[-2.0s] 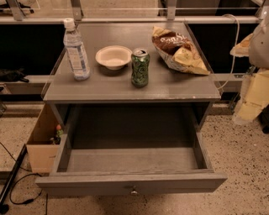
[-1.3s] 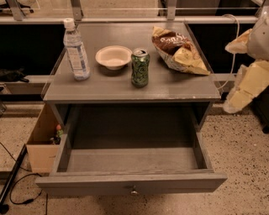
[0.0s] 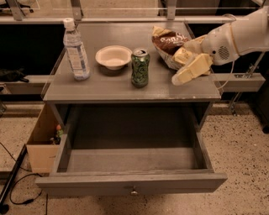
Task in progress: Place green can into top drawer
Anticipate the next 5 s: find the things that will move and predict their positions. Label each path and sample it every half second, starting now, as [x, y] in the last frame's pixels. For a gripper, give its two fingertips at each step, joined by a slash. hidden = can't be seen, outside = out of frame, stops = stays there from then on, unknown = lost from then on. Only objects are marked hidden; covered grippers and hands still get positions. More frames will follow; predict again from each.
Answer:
robot gripper: [175, 81]/[185, 45] [165, 81]/[175, 45] [161, 81]/[171, 45] [158, 85]/[172, 47] [149, 86]/[165, 48] [141, 87]/[158, 50] [138, 86]/[156, 50] [132, 80]/[151, 49] [127, 75]/[146, 46] [125, 71]/[142, 46] [126, 67]/[136, 50]

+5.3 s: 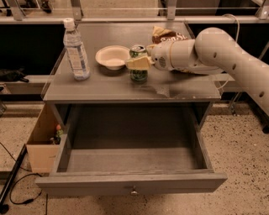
green can: [139, 64] [138, 62] [138, 60] [143, 50] [151, 42] [183, 53] [195, 60] [197, 65] [192, 84] [180, 113] [171, 127]
robot gripper: [127, 64]/[133, 52] [127, 62]/[133, 51] [127, 60]/[132, 49] [132, 50]/[138, 38] [140, 42]/[145, 30] [170, 52]/[177, 39] [181, 58]/[189, 45] [184, 63]/[191, 50] [179, 80]/[187, 69] [168, 110]/[176, 99] [160, 125]/[169, 113]

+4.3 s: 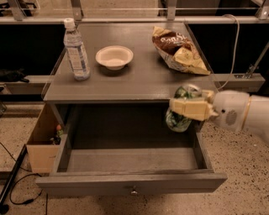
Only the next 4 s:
green can: [183, 108] [174, 122] [167, 127] [162, 129] [161, 134] [157, 139] [147, 144] [140, 146] [140, 146]
robot gripper: [171, 105]/[179, 94] [163, 120]/[171, 108] [156, 126]/[164, 114] [150, 129]/[158, 116] [149, 134]/[156, 121] [145, 140]/[152, 126] [135, 145]/[142, 131] [129, 148]/[135, 134] [129, 148]/[135, 134]

